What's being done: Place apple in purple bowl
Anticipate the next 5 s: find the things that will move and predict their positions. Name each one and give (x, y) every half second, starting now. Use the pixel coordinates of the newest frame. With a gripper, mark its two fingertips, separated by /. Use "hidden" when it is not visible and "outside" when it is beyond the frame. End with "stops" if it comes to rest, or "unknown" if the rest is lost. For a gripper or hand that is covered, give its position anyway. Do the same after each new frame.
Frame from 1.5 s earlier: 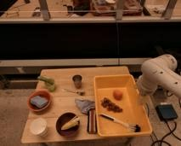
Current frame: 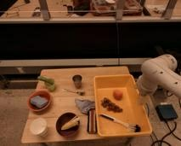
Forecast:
robot's right gripper: (139, 103)/(135, 87) (139, 103)/(135, 87) (139, 103)/(135, 87) (135, 98)/(130, 81) (123, 85)/(120, 71) (124, 86)/(120, 71) (127, 92)/(123, 78) (121, 96)/(117, 82) (121, 98)/(118, 84) (120, 99)/(116, 86) (118, 100)/(114, 87)

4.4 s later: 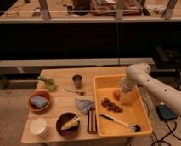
red apple: (118, 95) (118, 95) (118, 95) (118, 94) (116, 89) (105, 90) (98, 92) (90, 99) (78, 108) (67, 118) (62, 122)
robot's right gripper: (120, 99)/(116, 85) (118, 99)/(115, 86) (117, 99)/(114, 89) (117, 96)/(115, 90) (117, 90)/(114, 84) (104, 90)/(101, 84) (96, 92)/(94, 90) (89, 98)/(87, 96) (66, 109)/(64, 107) (59, 120)/(57, 118) (62, 125)/(54, 118)

